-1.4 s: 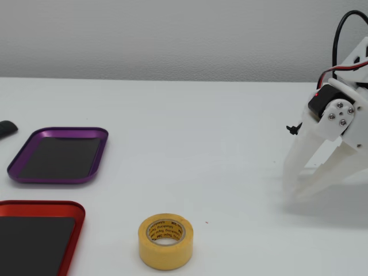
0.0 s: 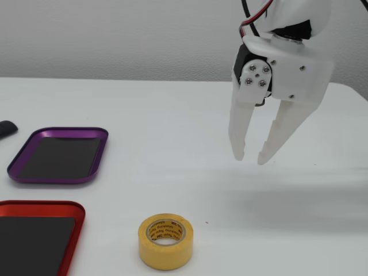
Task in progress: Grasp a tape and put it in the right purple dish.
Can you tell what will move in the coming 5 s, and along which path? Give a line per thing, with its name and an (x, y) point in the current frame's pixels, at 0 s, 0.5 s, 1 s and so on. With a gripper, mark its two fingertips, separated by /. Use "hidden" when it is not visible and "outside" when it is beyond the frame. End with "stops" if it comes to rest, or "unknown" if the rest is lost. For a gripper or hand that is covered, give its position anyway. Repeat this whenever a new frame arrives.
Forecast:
yellow tape roll: (166, 241) (166, 241) (166, 241) (170, 239) (189, 228) (187, 164) (154, 81) (118, 93) (90, 115) (58, 138) (50, 143)
white robot gripper: (239, 159)/(261, 163) (202, 198)/(256, 199) (169, 223)/(225, 221) (173, 231)/(219, 229) (196, 225)/(226, 226) (198, 166)/(212, 176) (164, 86)/(171, 103) (126, 98)/(134, 112) (98, 116)/(110, 130) (91, 117)/(117, 128) (118, 78)/(150, 88)

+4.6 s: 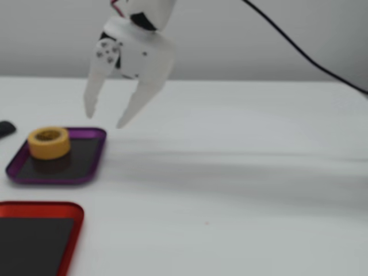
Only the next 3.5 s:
white robot gripper: (90, 117)/(119, 127) (125, 68)/(158, 78) (190, 76)/(223, 88) (234, 99)/(266, 112) (249, 144)/(275, 159) (270, 170)/(286, 183) (287, 180)/(293, 187) (287, 180)/(293, 187)

